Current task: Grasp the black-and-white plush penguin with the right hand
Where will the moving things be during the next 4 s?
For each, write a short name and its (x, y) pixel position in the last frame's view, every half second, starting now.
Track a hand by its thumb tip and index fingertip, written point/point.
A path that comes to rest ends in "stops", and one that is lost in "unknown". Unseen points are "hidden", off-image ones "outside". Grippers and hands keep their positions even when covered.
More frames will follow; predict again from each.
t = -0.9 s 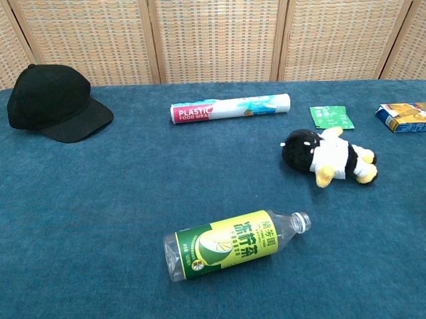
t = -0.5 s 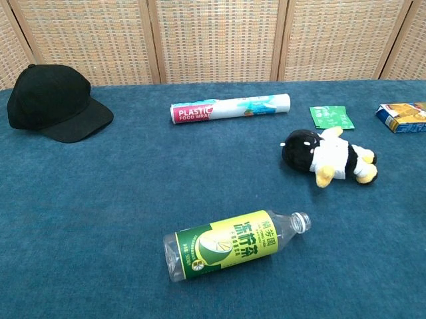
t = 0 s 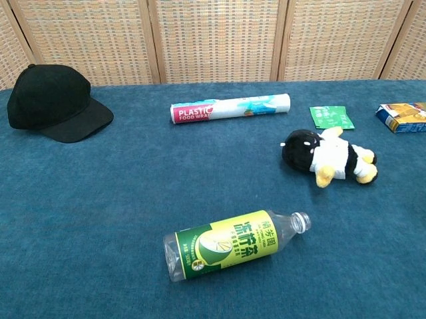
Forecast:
black-and-white five-fingered robot hand: outside outside (375, 140)/(353, 104) (356, 153)/(337, 123) (339, 167)/(321, 145) (333, 175)/(315, 154) (333, 181)/(316, 161) (333, 182)/(322, 167) (331, 179)/(324, 168)

